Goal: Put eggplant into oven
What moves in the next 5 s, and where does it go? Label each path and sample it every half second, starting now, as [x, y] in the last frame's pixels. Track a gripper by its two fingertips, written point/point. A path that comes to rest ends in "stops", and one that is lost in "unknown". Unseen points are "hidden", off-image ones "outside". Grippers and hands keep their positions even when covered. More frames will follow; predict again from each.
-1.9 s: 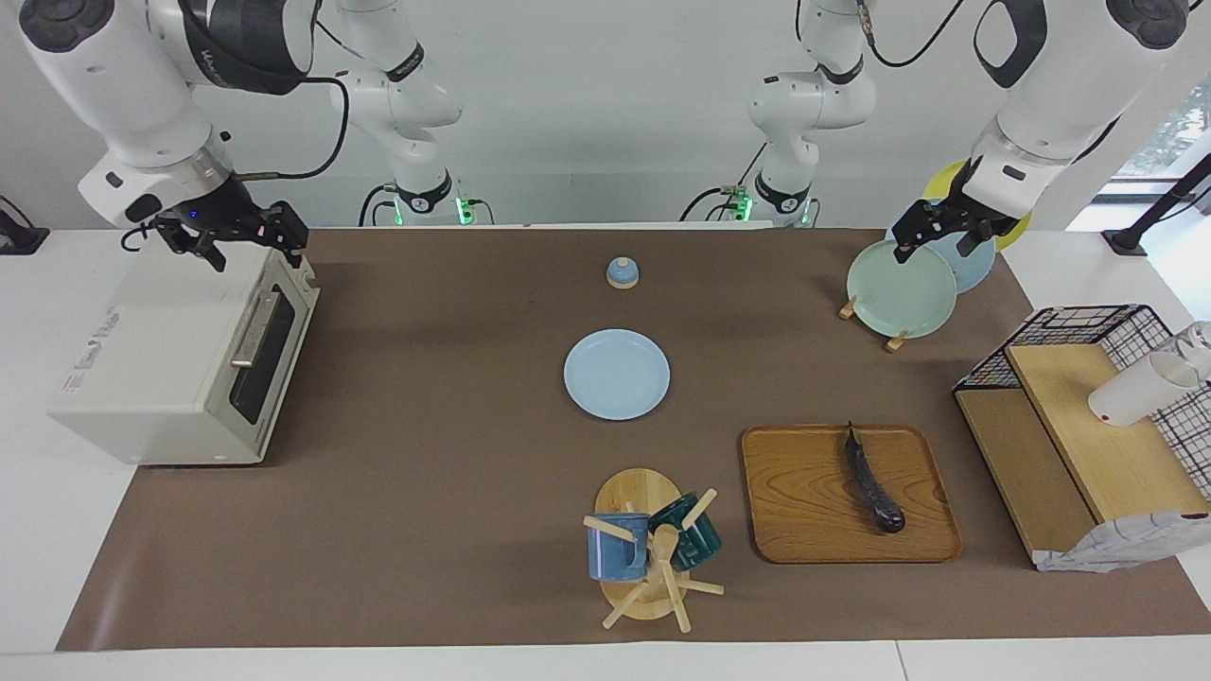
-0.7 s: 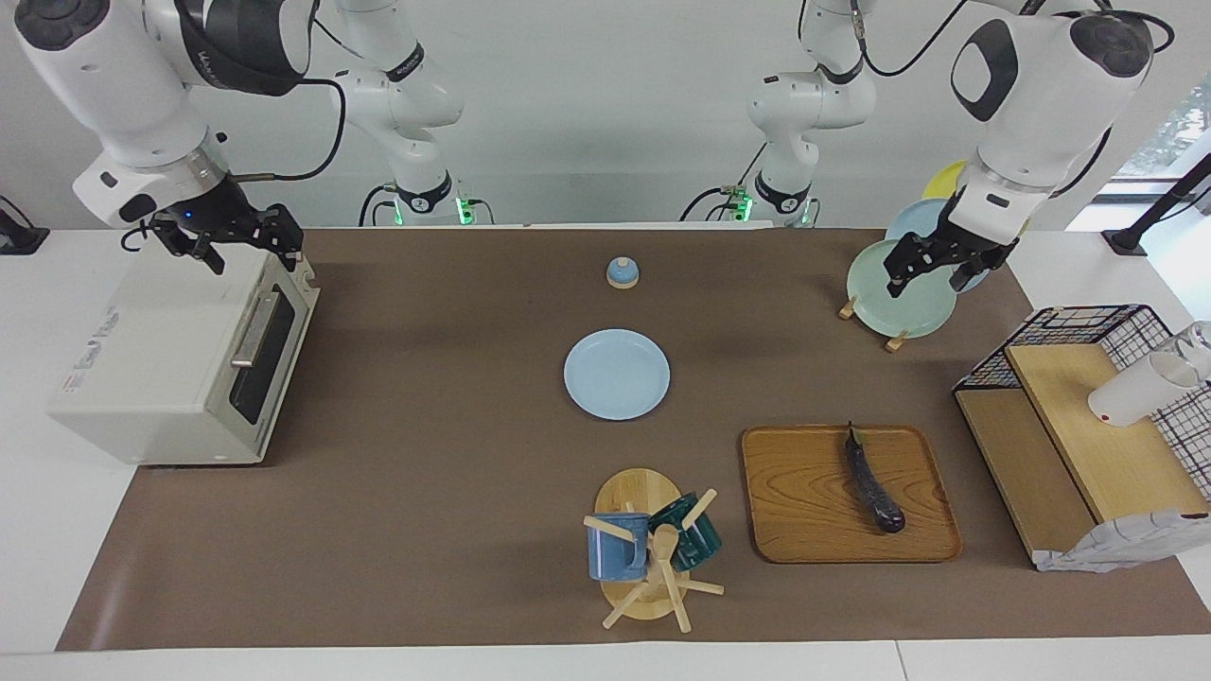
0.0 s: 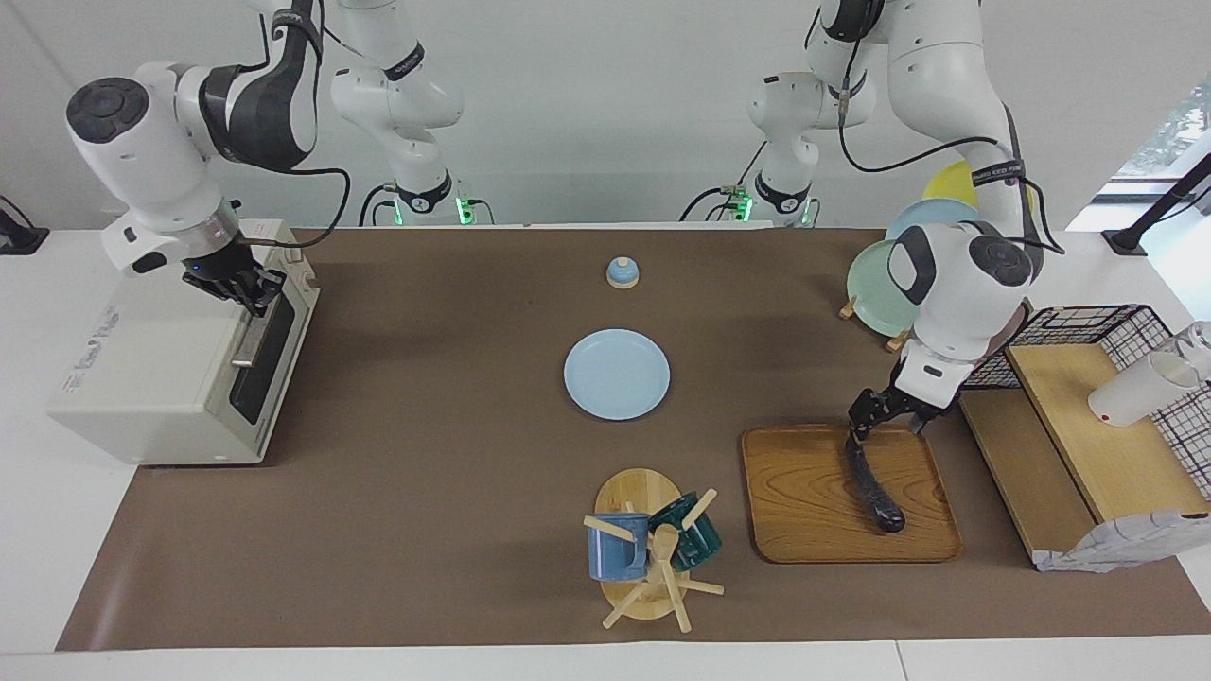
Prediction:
dark purple eggplant: [872, 482] [872, 482] [872, 482] [859, 471] [784, 410] [688, 369] [619, 365] stops
oven door with glass window: [267, 358] [267, 358] [274, 359] [297, 365] [322, 379] stops
robot's left gripper: [864, 443]/[914, 435] [837, 470]/[886, 464] [842, 472]/[876, 469] [854, 464]/[868, 463] [751, 390]/[765, 388] [618, 340]/[631, 339] [600, 357]/[620, 355] [662, 355]/[713, 348] [823, 375]/[875, 373] [865, 366]/[919, 363] [908, 277]/[968, 273]
robot's right gripper: [259, 315]/[260, 315] [256, 320]/[257, 320] [288, 326]/[288, 326] [356, 362]/[356, 362] [379, 381]/[380, 381] [404, 383]/[405, 383] [411, 386]/[412, 386] [457, 381]/[468, 381] [645, 351]/[654, 351] [671, 373]/[682, 372] [660, 373]/[673, 372]

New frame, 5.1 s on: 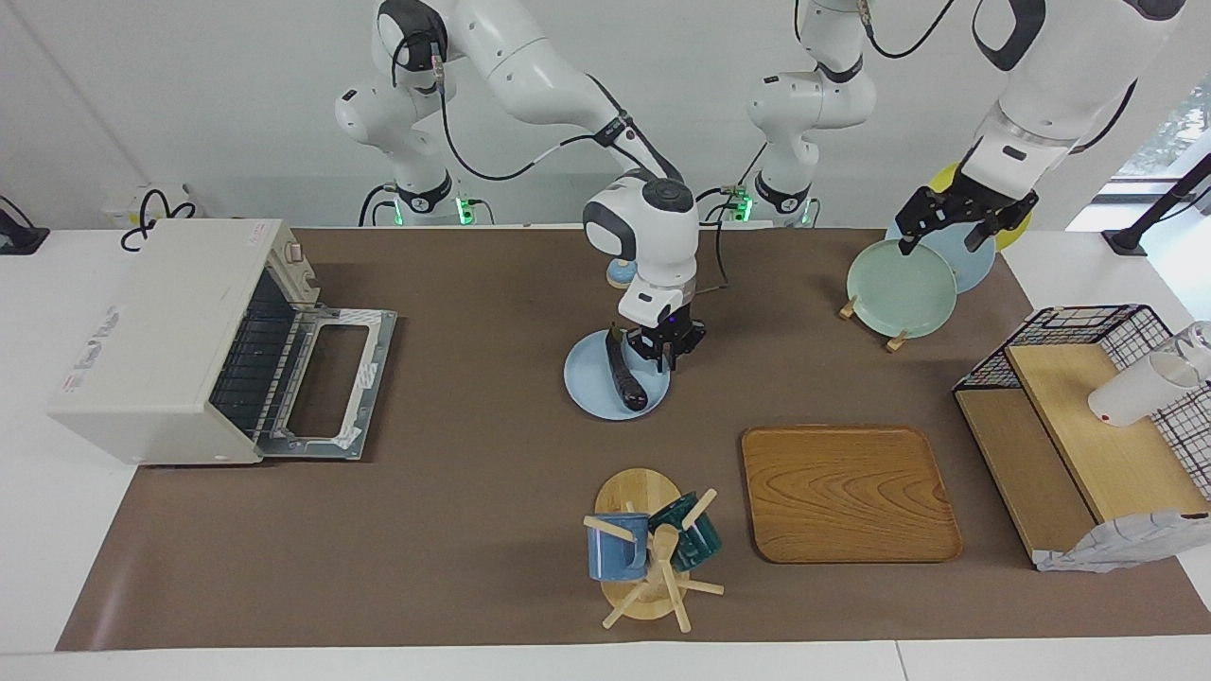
dark purple eggplant: [624, 371] [623, 370] [609, 363] [447, 342] [335, 329] [264, 349] [268, 348] stops
light blue plate: [617, 375] [616, 374] [605, 367] [445, 341] [337, 327] [268, 349] stops
robot's right gripper: [660, 373]/[672, 371] [663, 368]/[669, 367] [639, 356]/[640, 356] [494, 345]/[496, 345] [366, 331]/[368, 331] [320, 343]/[321, 343] [310, 344]/[319, 344] [331, 347]/[347, 346] [396, 378]/[397, 378] [394, 382]/[394, 382] [384, 380]/[384, 380]

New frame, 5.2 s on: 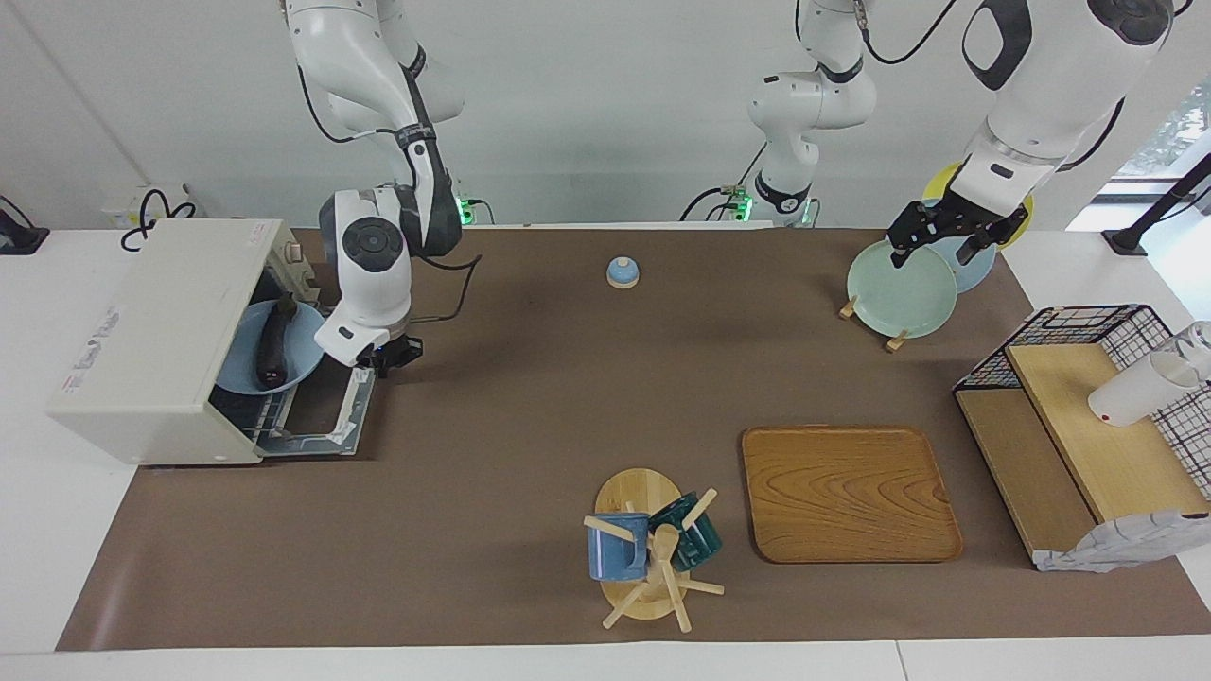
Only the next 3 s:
light blue plate: [269, 346] [242, 344] [228, 344] stops
oven door with glass window: [324, 378] [289, 365] [269, 358] stops
robot's right gripper: [381, 376]/[382, 376] [315, 345]/[318, 345] [241, 315]/[258, 314] [222, 257]/[252, 253] [208, 248]/[280, 241] stops

